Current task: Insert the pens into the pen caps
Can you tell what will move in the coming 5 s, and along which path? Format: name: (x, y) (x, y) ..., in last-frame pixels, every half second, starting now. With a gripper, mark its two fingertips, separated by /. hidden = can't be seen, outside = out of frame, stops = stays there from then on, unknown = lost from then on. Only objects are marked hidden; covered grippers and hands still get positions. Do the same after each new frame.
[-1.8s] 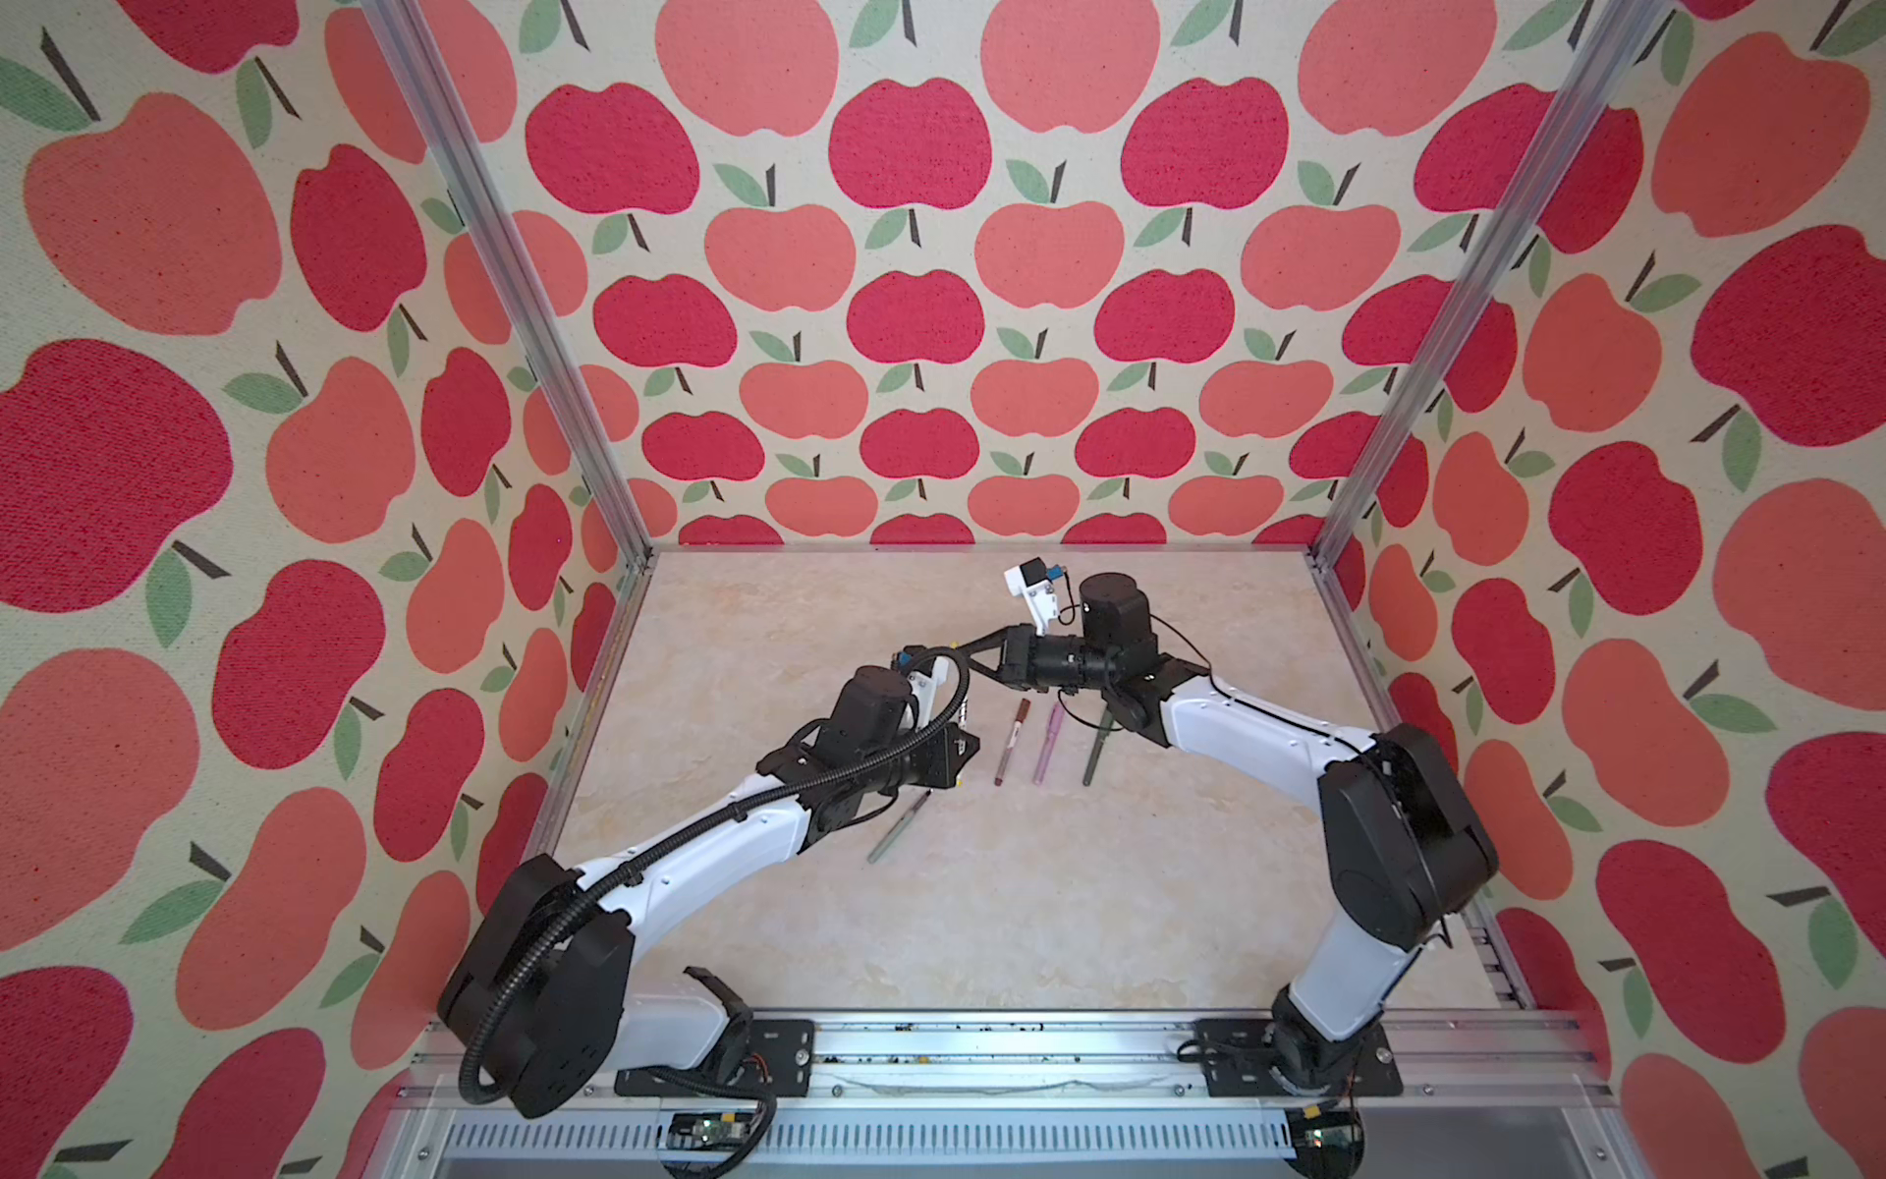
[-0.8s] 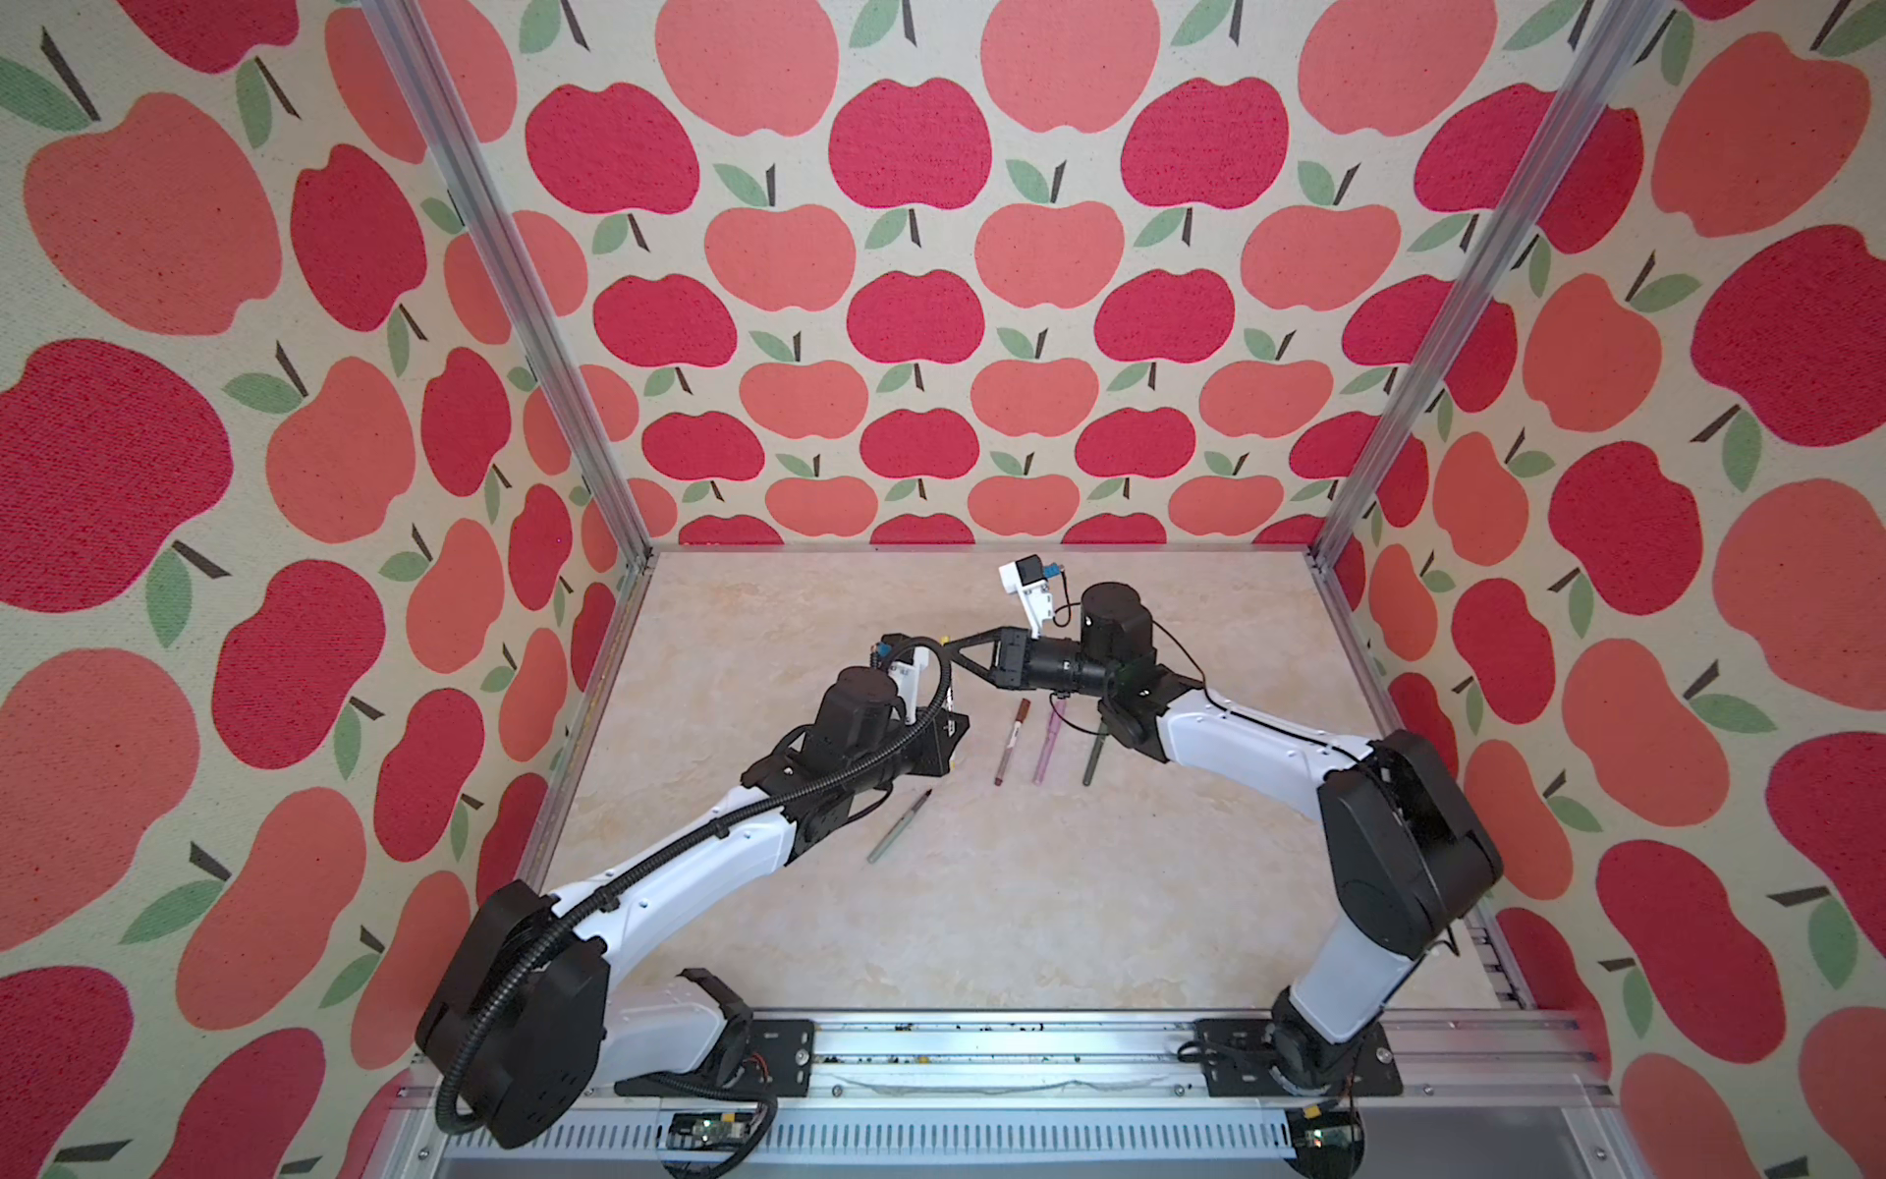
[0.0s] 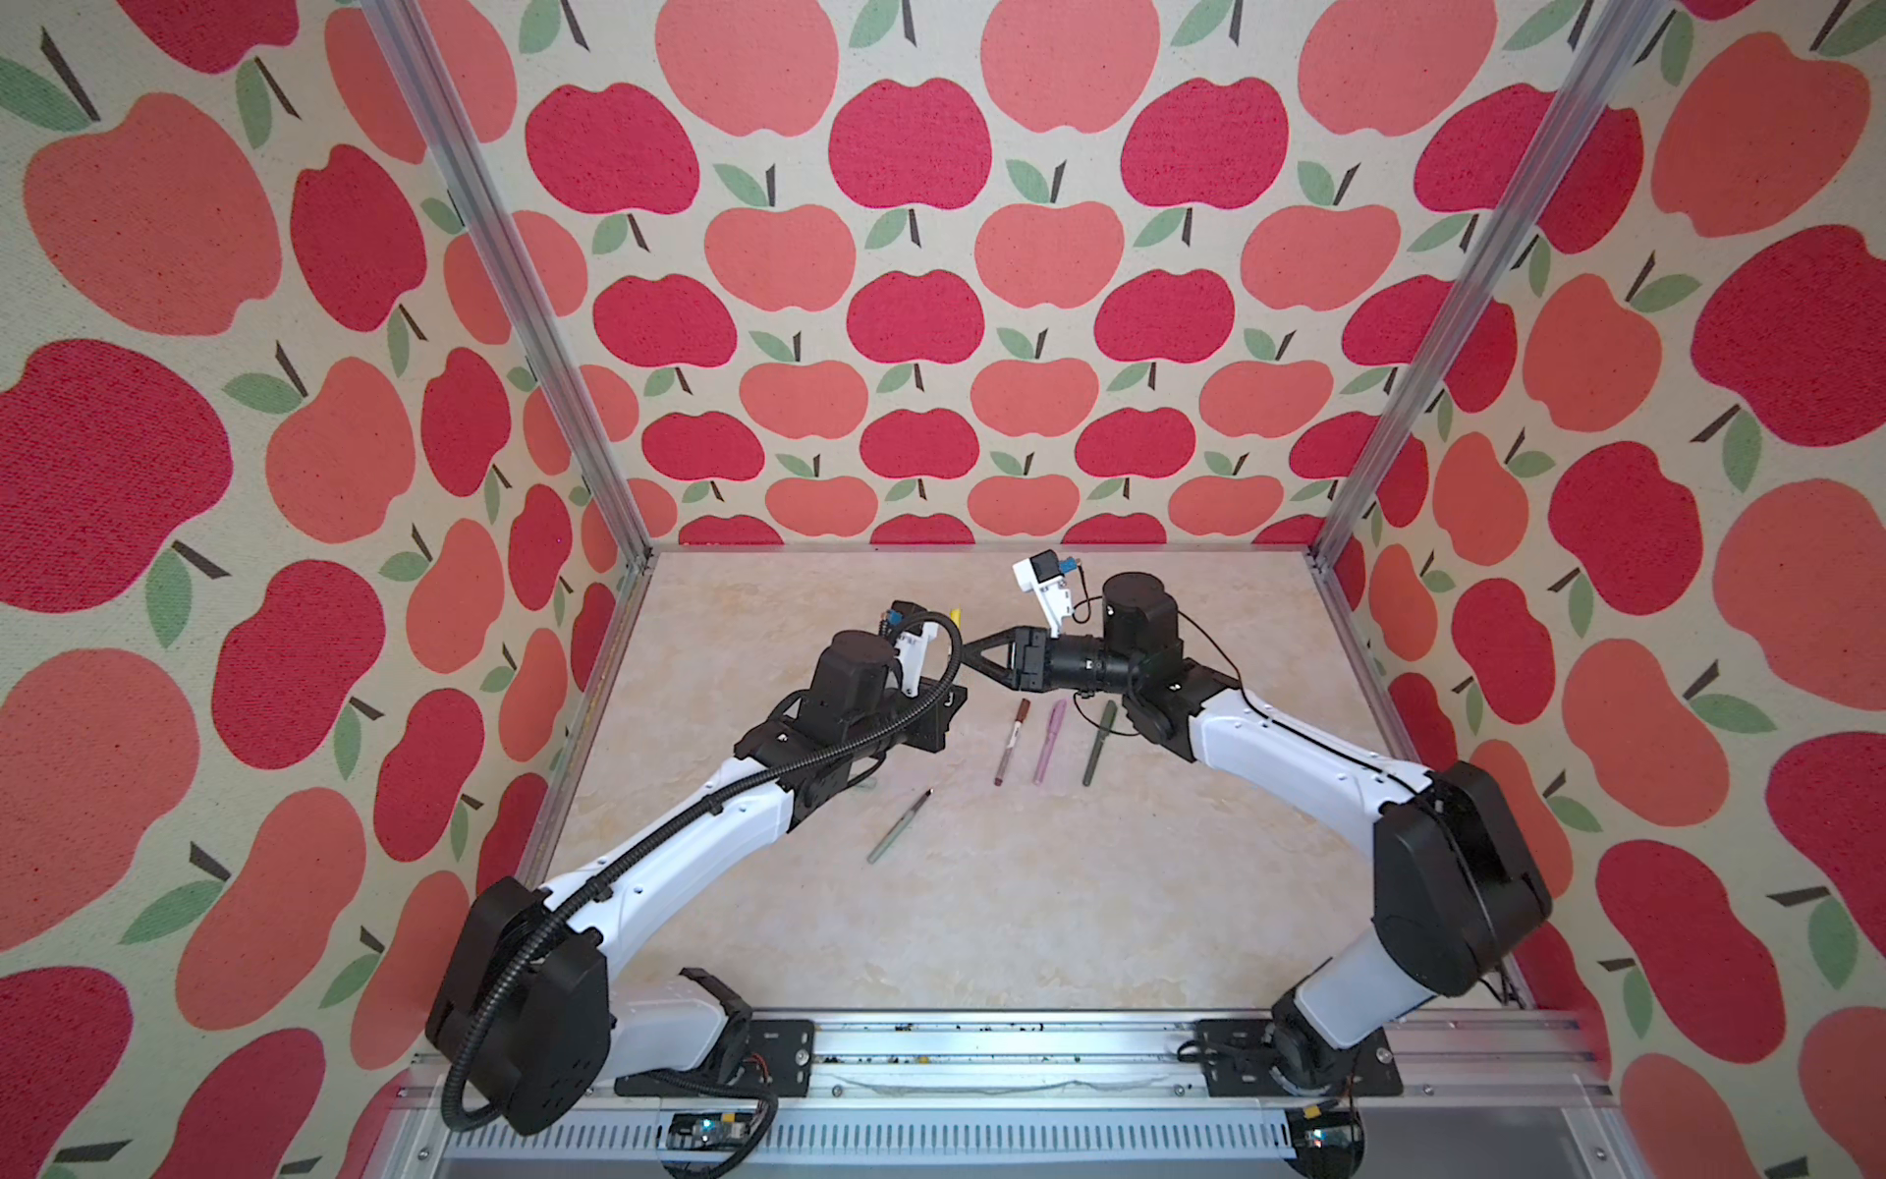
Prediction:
white pen with yellow end: (952, 681) (962, 701) (964, 709) (963, 702) (972, 683) (985, 669) (994, 659) (994, 652) (977, 680) hidden hidden
yellow pen cap: (955, 625) (971, 653) (977, 662) (978, 652) (987, 633) (999, 624) (1007, 618) (1004, 607) (984, 640) hidden hidden
left gripper: (964, 690)/(964, 704) (962, 716)/(970, 727) (958, 726)/(970, 734) (957, 717)/(970, 725) (966, 698)/(981, 706) (979, 687)/(994, 696) (986, 680)/(1001, 689) (987, 667)/(1004, 676) (973, 694)/(991, 701) (974, 745)/(992, 750) (980, 763)/(997, 769)
right gripper: (964, 643)/(964, 663) (966, 637)/(970, 661) (964, 636)/(971, 661) (963, 635)/(971, 658) (972, 619)/(978, 643) (988, 614)/(994, 636) (998, 609)/(1004, 630) (1008, 609)/(1018, 635) (1053, 603)/(1078, 648) (1080, 611)/(1112, 661) (1082, 621)/(1112, 668)

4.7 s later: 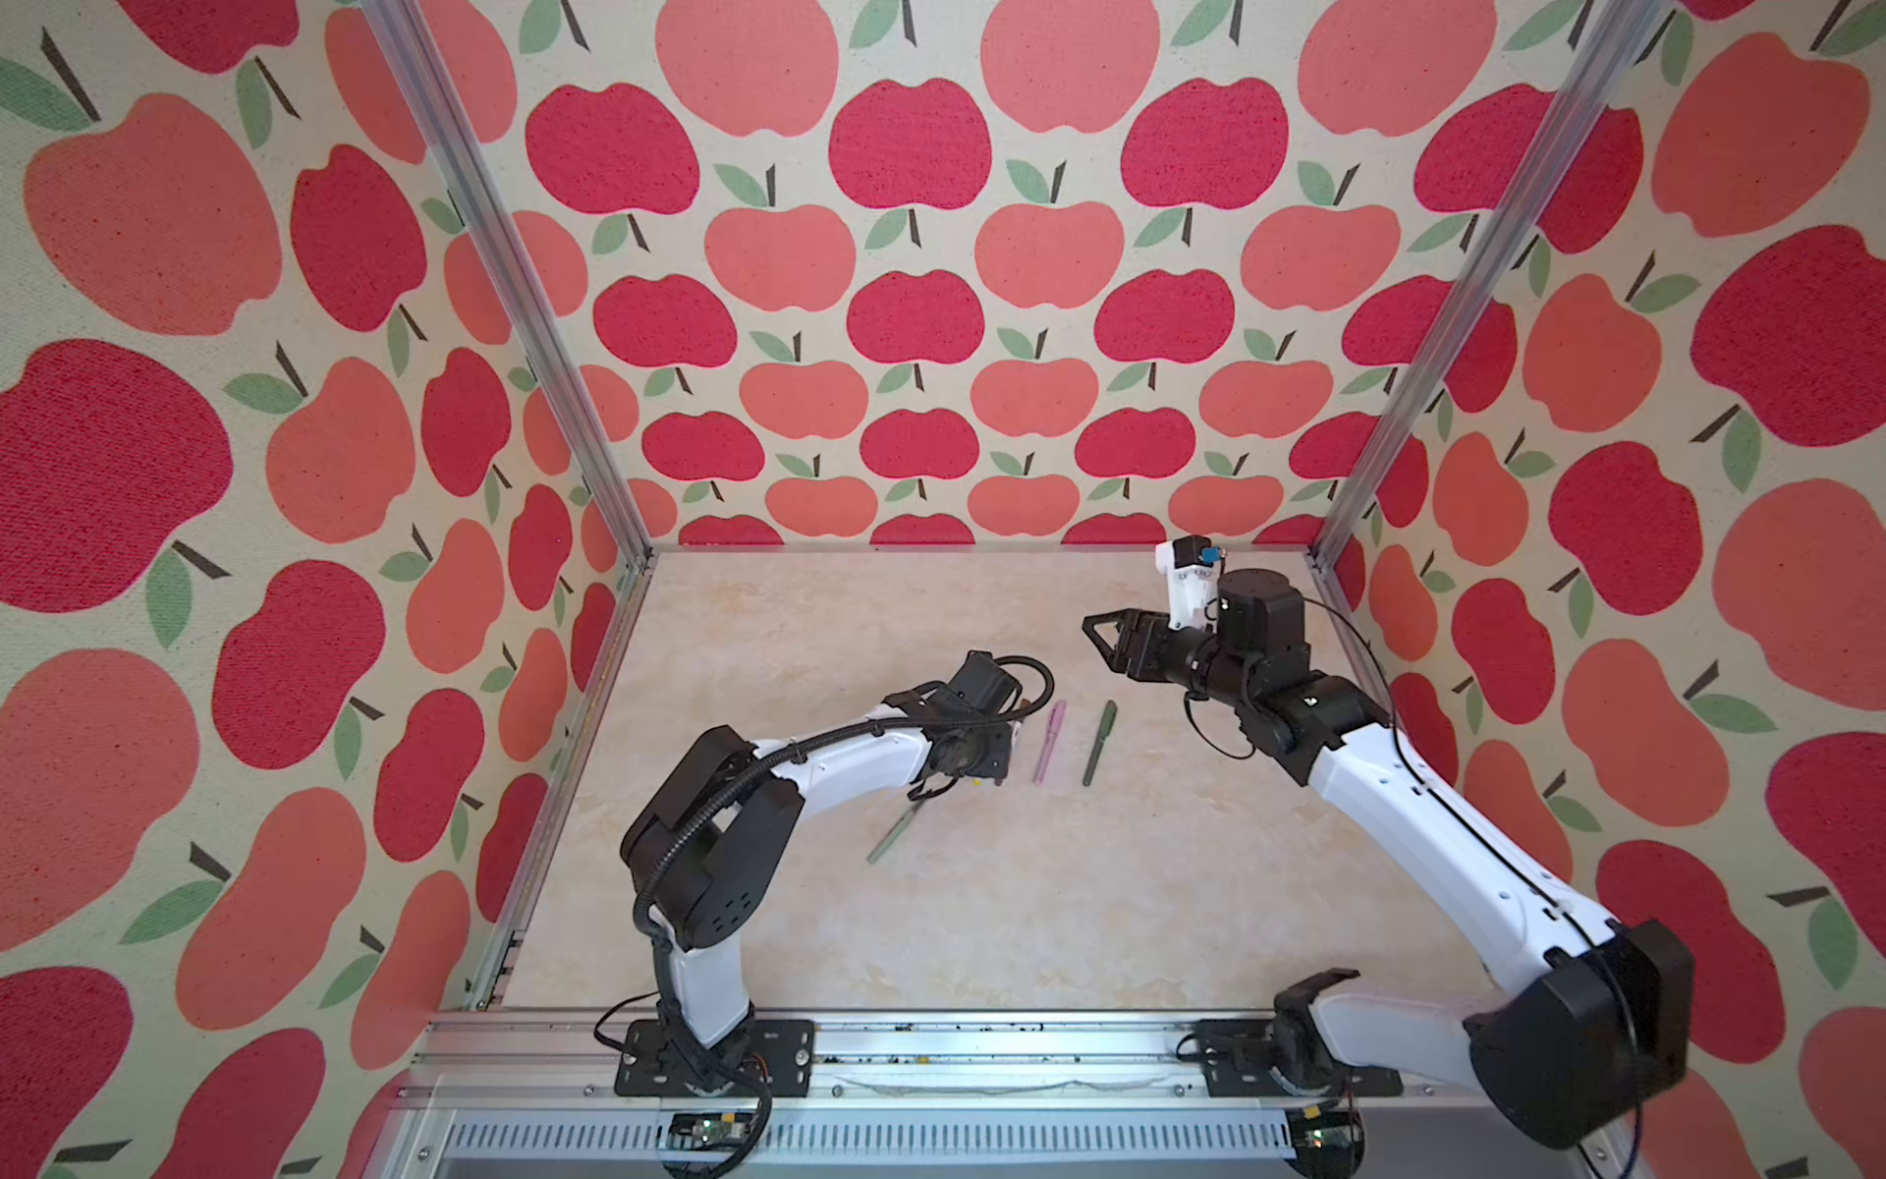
left gripper: (981, 763)/(999, 769) (979, 763)/(995, 769) (976, 763)/(991, 769) (972, 763)/(994, 771) (970, 749)/(998, 756) (952, 692)/(964, 719) (914, 707)/(911, 755) (895, 804)/(921, 828) (889, 839)/(920, 852) (899, 835)/(916, 842) (903, 800)/(913, 810)

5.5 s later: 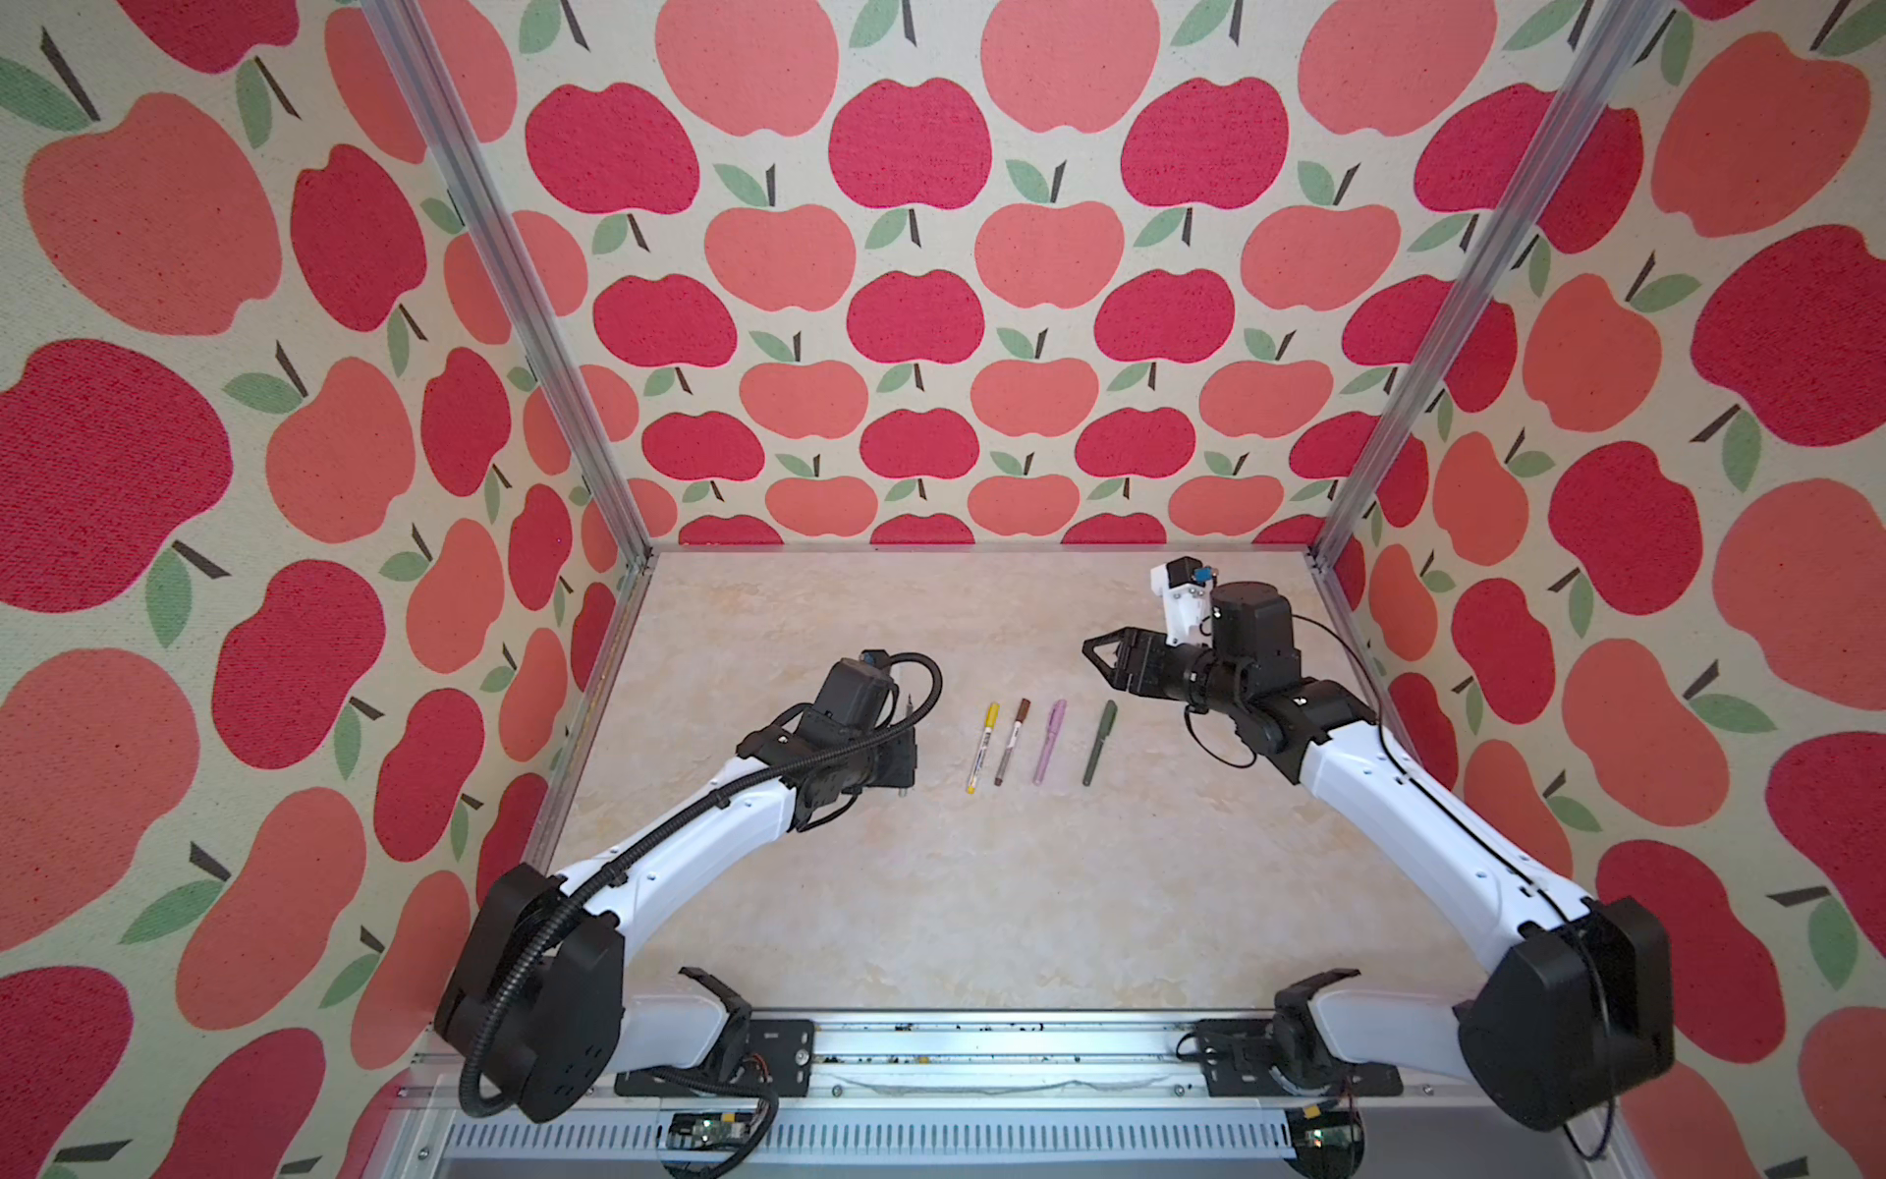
light green pen: hidden (928, 716) (955, 713) (964, 725) (964, 723) (961, 720) (954, 722) (865, 765) hidden hidden hidden
left gripper: (905, 758)/(908, 772) (934, 716)/(934, 728) (958, 713)/(958, 725) (967, 719)/(967, 731) (969, 717)/(969, 729) (970, 714)/(970, 726) (967, 716)/(965, 727) (868, 756)/(867, 770) (799, 818)/(799, 833) stops
right gripper: (1081, 643)/(1111, 684) (1061, 643)/(1099, 684) (1002, 663)/(1025, 687) (955, 678)/(967, 696) (952, 678)/(962, 696) (947, 680)/(956, 698) (941, 683)/(950, 701) (926, 672)/(942, 690) (852, 756)/(872, 777) (837, 779)/(863, 800) (837, 784)/(866, 805)

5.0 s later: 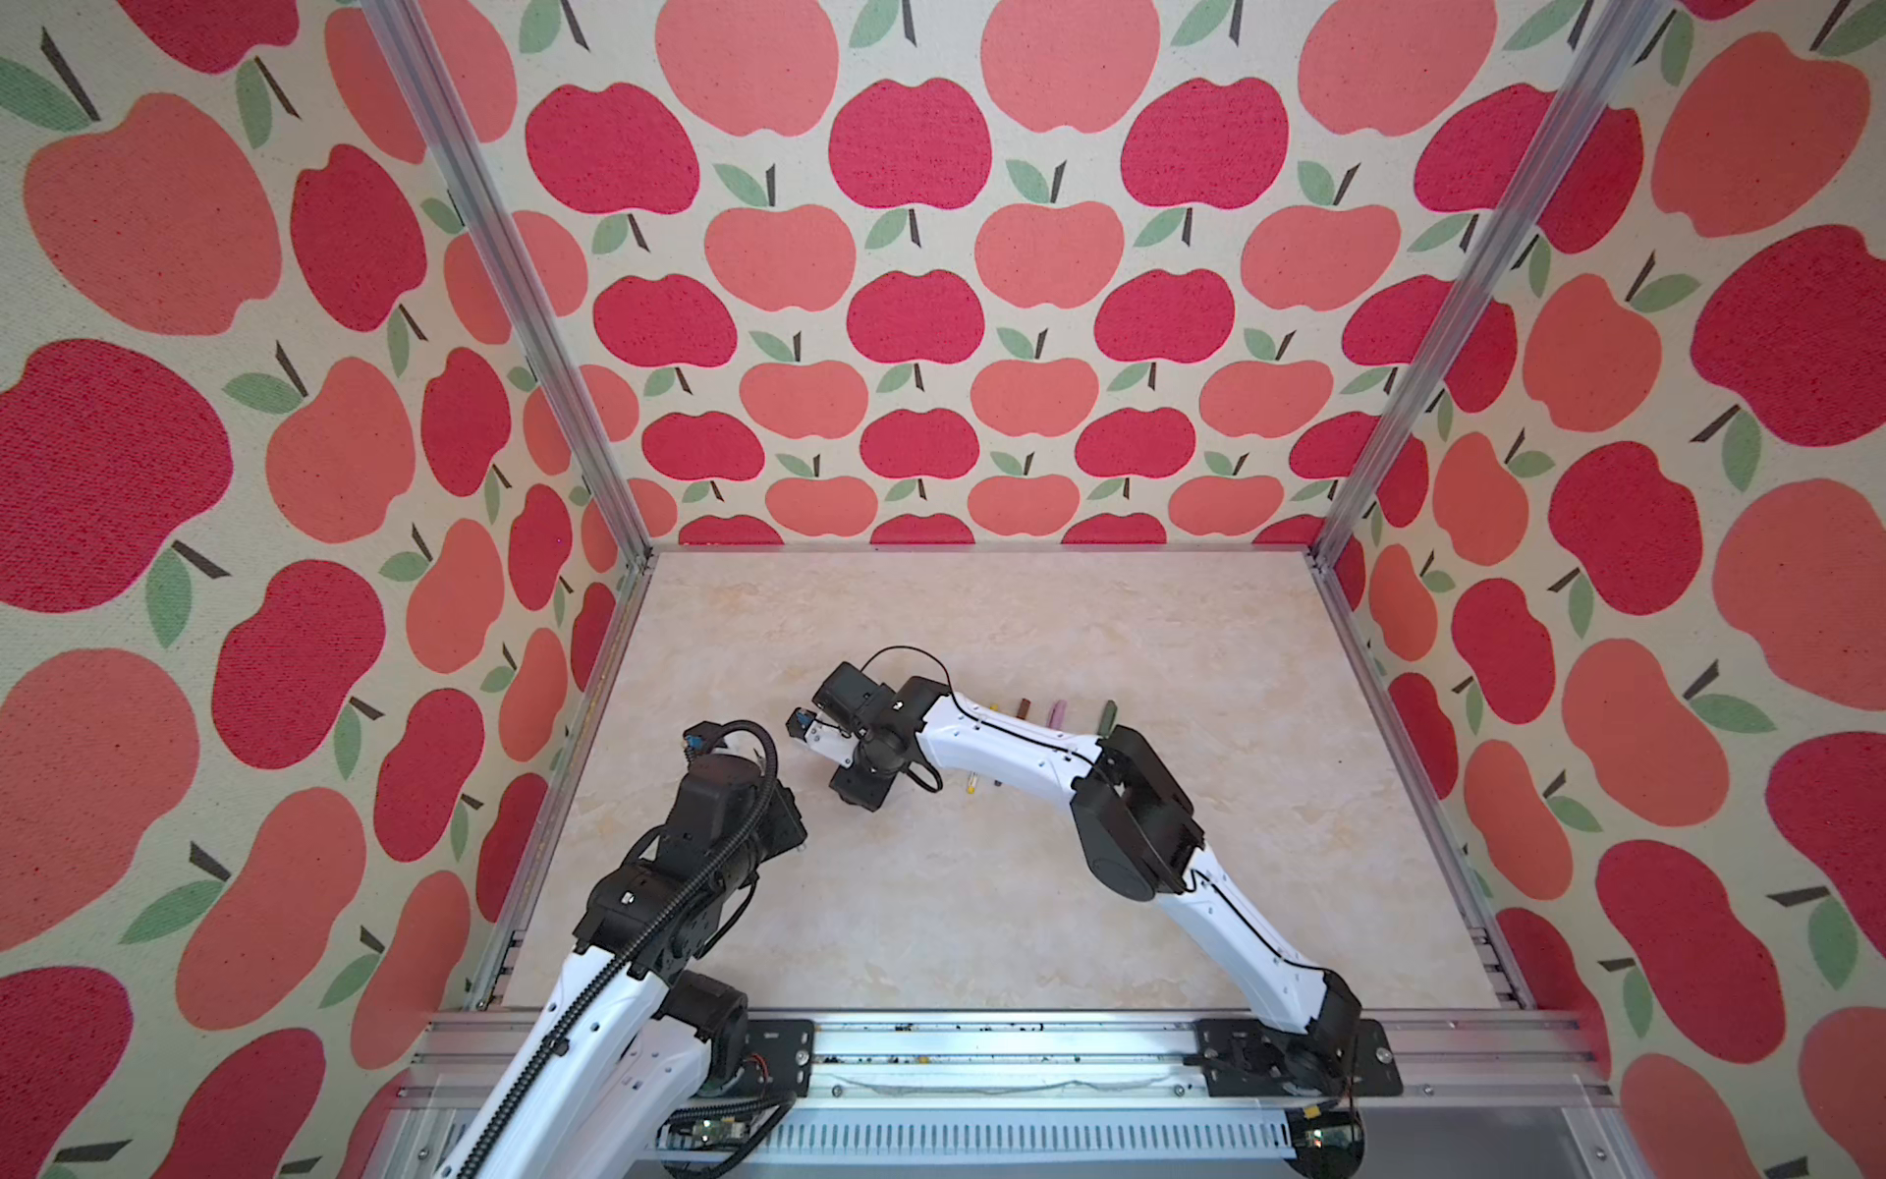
left gripper: (802, 825)/(802, 840) (803, 824)/(803, 838) (825, 812)/(825, 826) (895, 789)/(895, 802) (942, 772)/(942, 783) (948, 763)/(948, 775) (946, 755)/(946, 766) stops
right gripper: (837, 784)/(866, 805) (850, 781)/(865, 793) (886, 746)/(899, 758) (923, 689)/(930, 701) (937, 657)/(939, 668) (922, 663)/(924, 675) stops

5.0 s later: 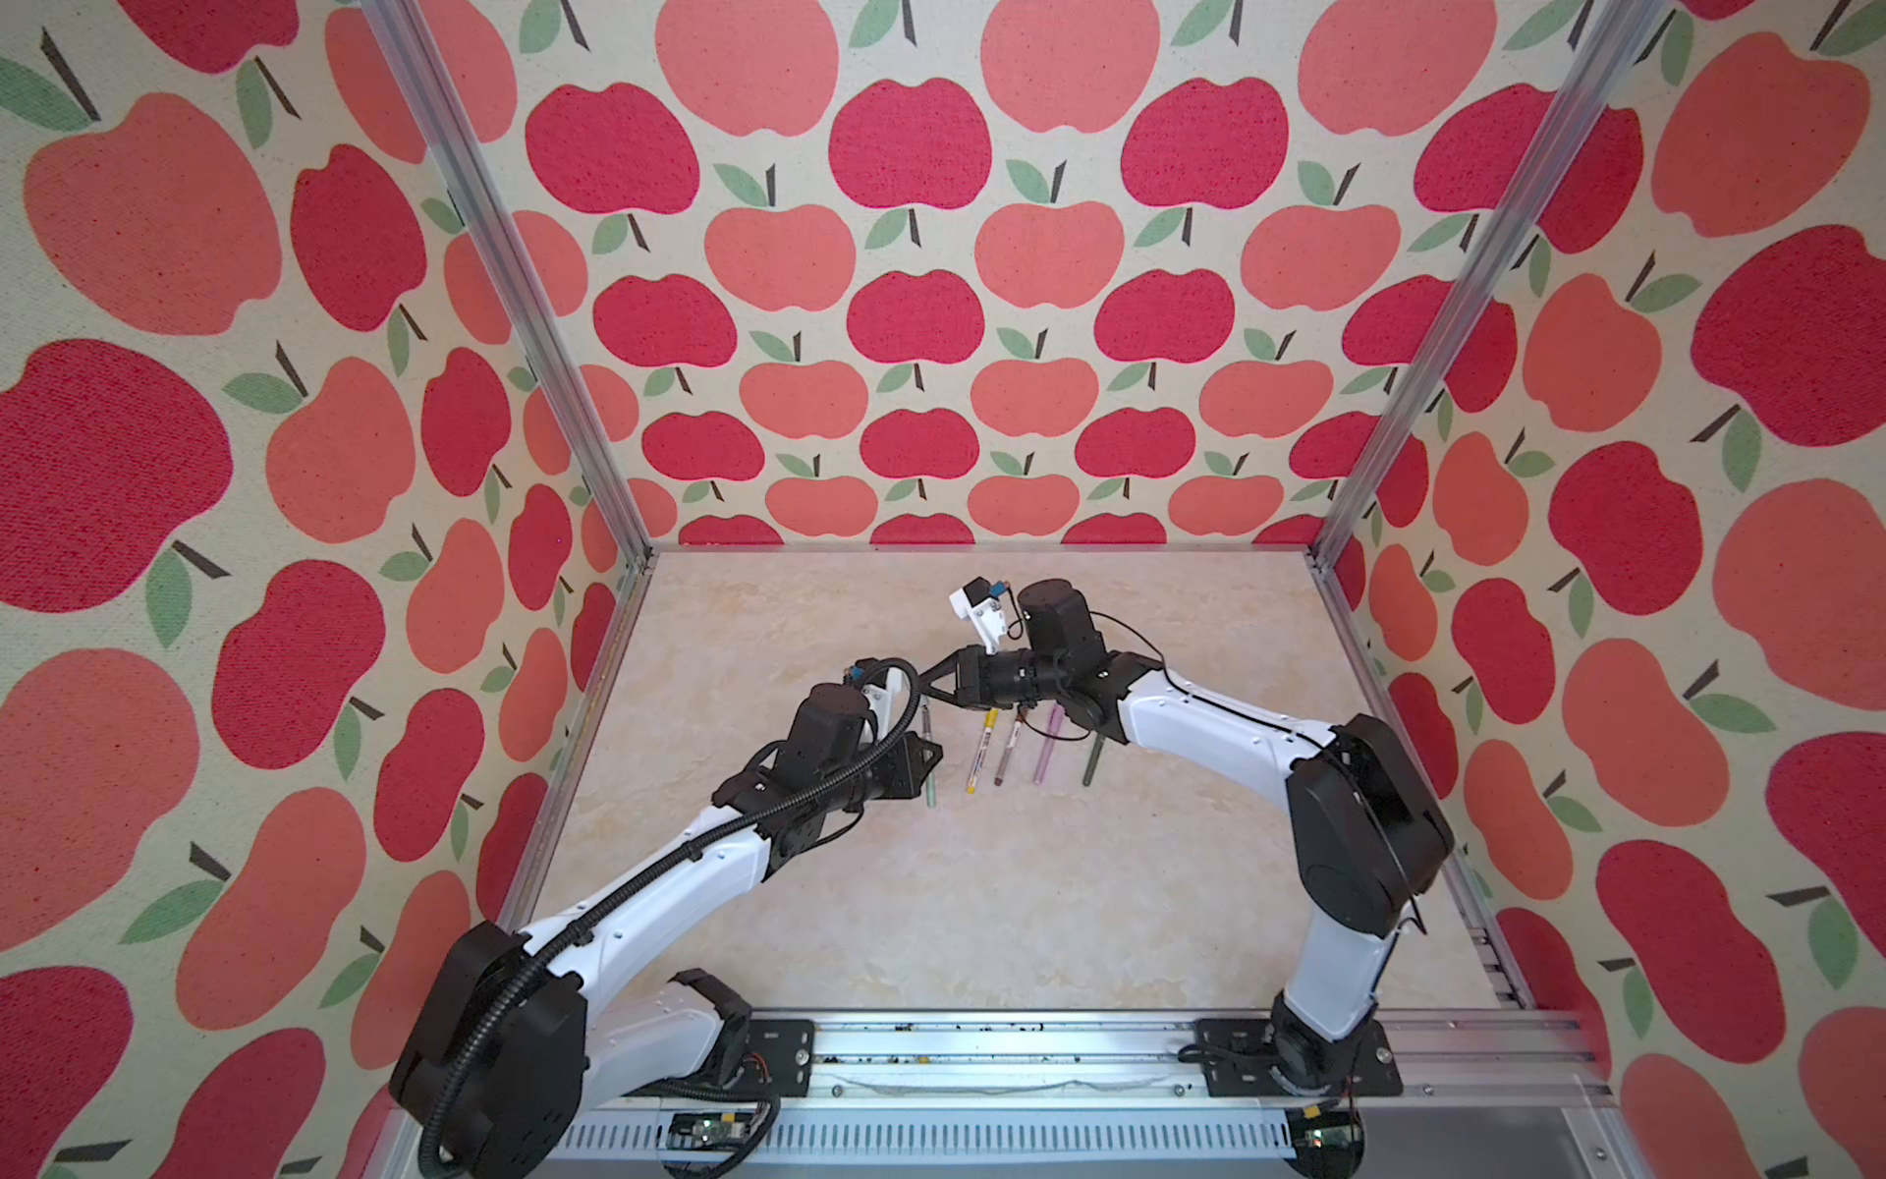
light green pen: (928, 752) (922, 749) (922, 736) (926, 726) (932, 721) (931, 714) (929, 711) (937, 721) (946, 731) stops
light green pen cap: (916, 675) (911, 675) (909, 664) (909, 657) (913, 649) (915, 649) (920, 659) (938, 670) (955, 681) (962, 685) (970, 690)
left gripper: (940, 746)/(940, 758) (934, 740)/(934, 752) (934, 727)/(934, 739) (938, 717)/(938, 729) (944, 712)/(944, 724) (942, 706)/(942, 717) (941, 703)/(941, 715) (949, 714)/(949, 728) (958, 725)/(958, 740) stops
right gripper: (914, 675)/(916, 687) (908, 675)/(911, 687) (906, 662)/(906, 674) (907, 652)/(907, 664) (910, 647)/(913, 659) (912, 650)/(915, 662) (918, 661)/(921, 674) (936, 671)/(941, 686) (955, 681)/(961, 699) stops

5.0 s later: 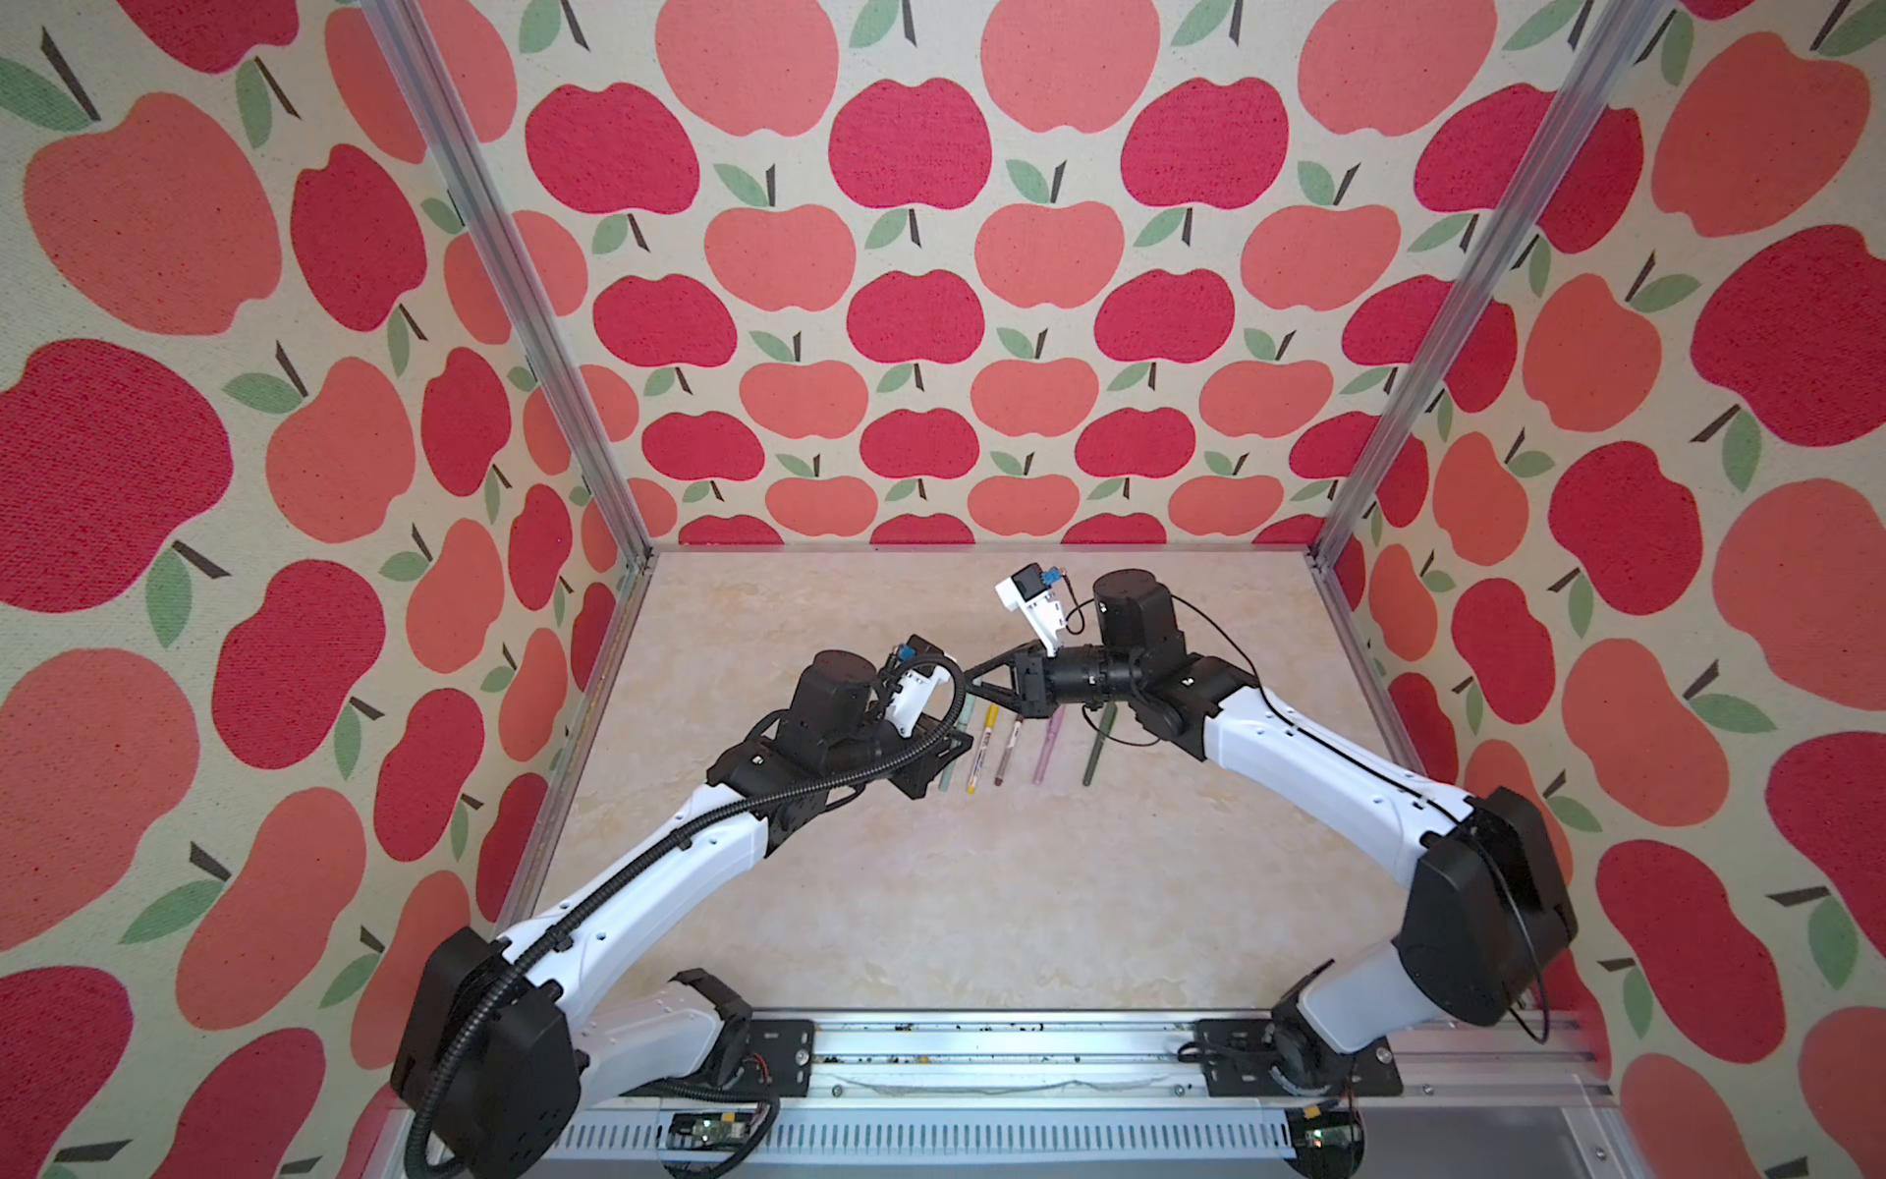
light green pen: (955, 737) (944, 724) (940, 708) (933, 674) (910, 690) (922, 714) (939, 735) stops
light green pen cap: (970, 690) (959, 677) (953, 663) (940, 627) hidden hidden hidden hidden (946, 716) stops
left gripper: (967, 734)/(967, 749) (958, 721)/(956, 736) (955, 707)/(952, 722) (945, 664)/(945, 681) (917, 683)/(917, 700) (922, 710)/(930, 722) (933, 732)/(952, 738) (924, 736)/(957, 744) (871, 624)/(878, 666) (789, 642)/(798, 689) (756, 706)/(768, 750)
right gripper: (964, 672)/(970, 690) (953, 659)/(959, 679) (947, 648)/(953, 668) (948, 667)/(964, 690) (1038, 613)/(1075, 665) (1084, 625)/(1116, 677) (1108, 655)/(1132, 699) (1108, 657)/(1132, 701) (1188, 650)/(1193, 699) (1219, 725)/(1222, 778) (1215, 717)/(1217, 770)

